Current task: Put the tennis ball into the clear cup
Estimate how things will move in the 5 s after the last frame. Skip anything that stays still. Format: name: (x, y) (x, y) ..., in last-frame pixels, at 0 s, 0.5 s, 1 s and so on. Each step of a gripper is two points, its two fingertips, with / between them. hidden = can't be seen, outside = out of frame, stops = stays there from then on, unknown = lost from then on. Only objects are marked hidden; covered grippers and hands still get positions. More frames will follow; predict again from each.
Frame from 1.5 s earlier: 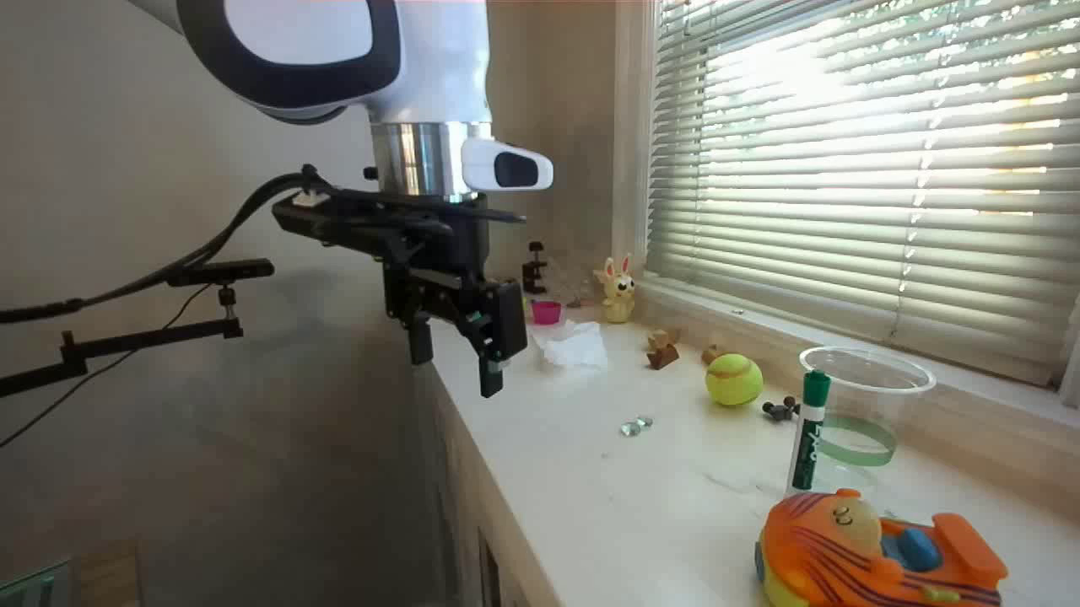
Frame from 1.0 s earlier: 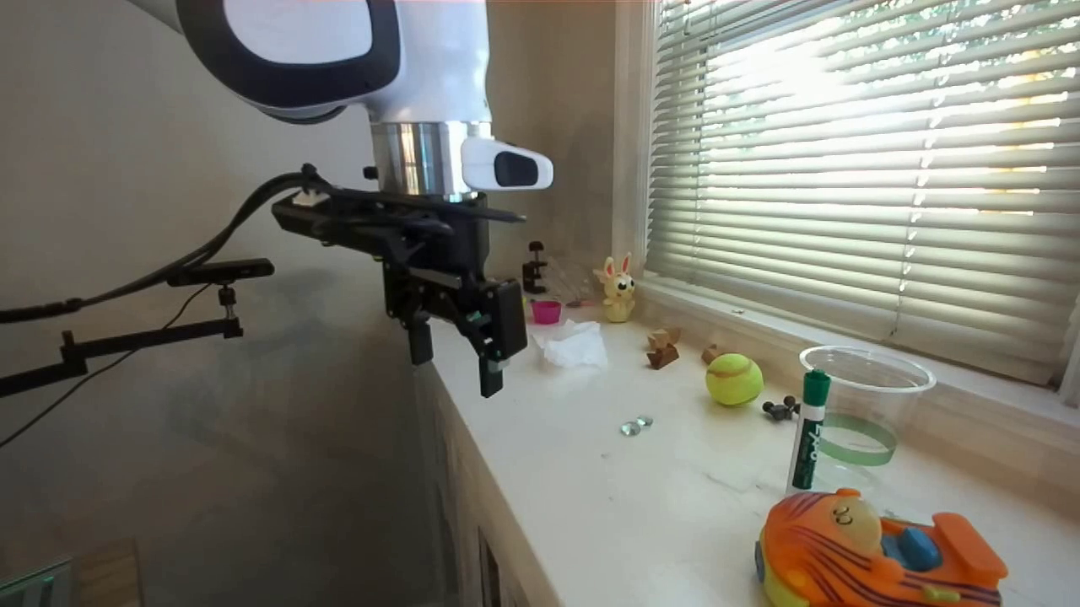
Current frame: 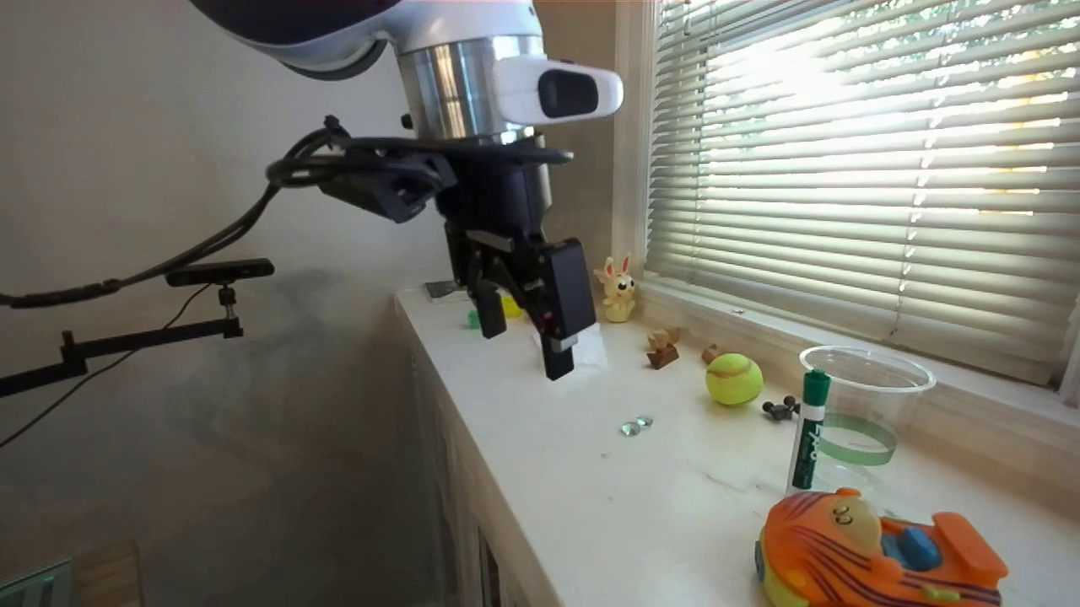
gripper: (558, 374)/(498, 337) (561, 375)/(501, 338) (643, 381)/(567, 343) (775, 338)/(667, 316) (793, 300)/(691, 292) (791, 307)/(691, 299) (789, 307)/(691, 299) (785, 286)/(693, 278) (779, 319)/(694, 304) (787, 328)/(703, 312) (793, 328)/(710, 311)

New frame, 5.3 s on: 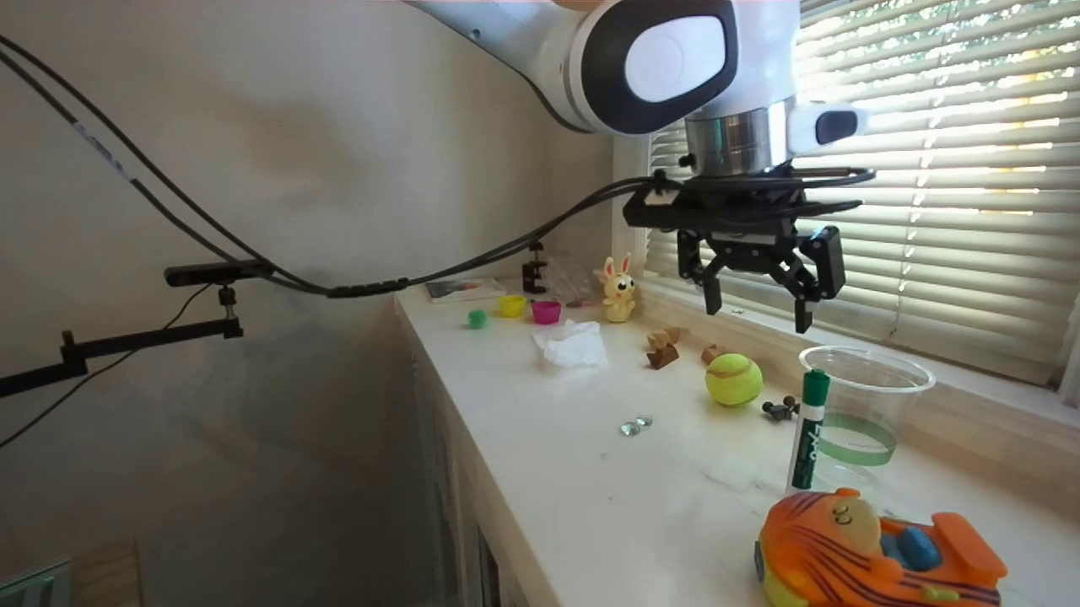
yellow-green tennis ball: (734, 379) (734, 379) (734, 379) (734, 379) (734, 379) (731, 378) (729, 370) (728, 324) (756, 259) (803, 237) (843, 265)
gripper: (799, 329)/(717, 313) (788, 339)/(713, 321) (779, 359)/(707, 339) (772, 370)/(701, 347) (764, 380)/(700, 358) (749, 379)/(708, 365) (747, 377)/(707, 362) (747, 334)/(706, 323) (770, 240)/(721, 238) (852, 208)/(786, 209) (888, 257)/(813, 251)

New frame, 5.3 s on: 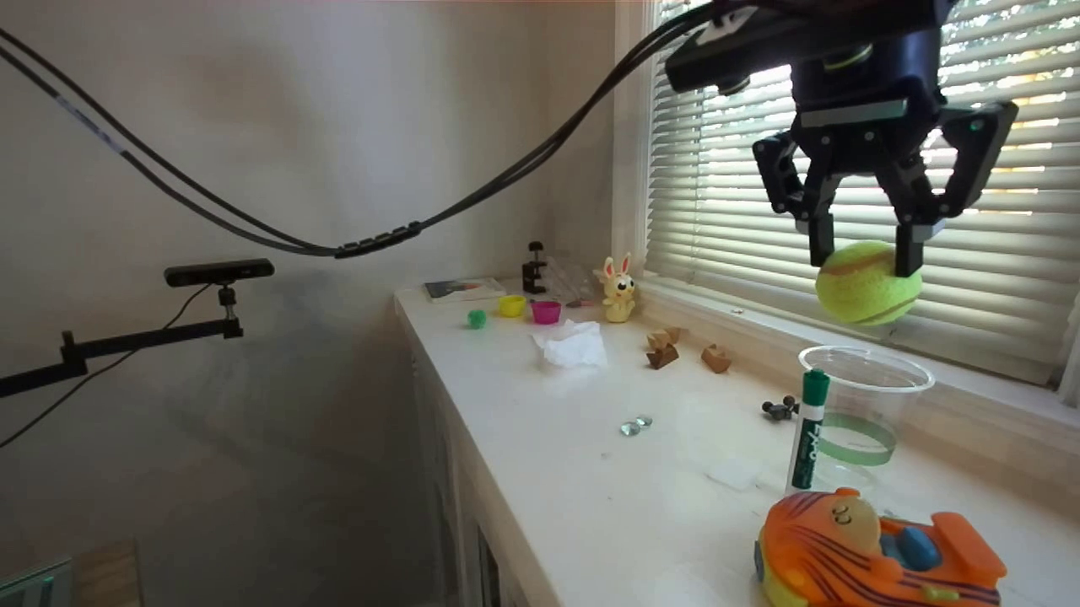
yellow-green tennis ball: (869, 283) (872, 298) (876, 312) (875, 321) (867, 364) (856, 425) (852, 437) stops
gripper: (907, 274)/(829, 265) (919, 296)/(844, 284) (906, 307)/(837, 294) (907, 322)/(839, 306) (906, 331)/(839, 314) (913, 342)/(836, 320) (940, 335)/(824, 305) (862, 296)/(765, 270) (742, 260)/(672, 243) (712, 264)/(652, 252) (678, 278)/(627, 262)

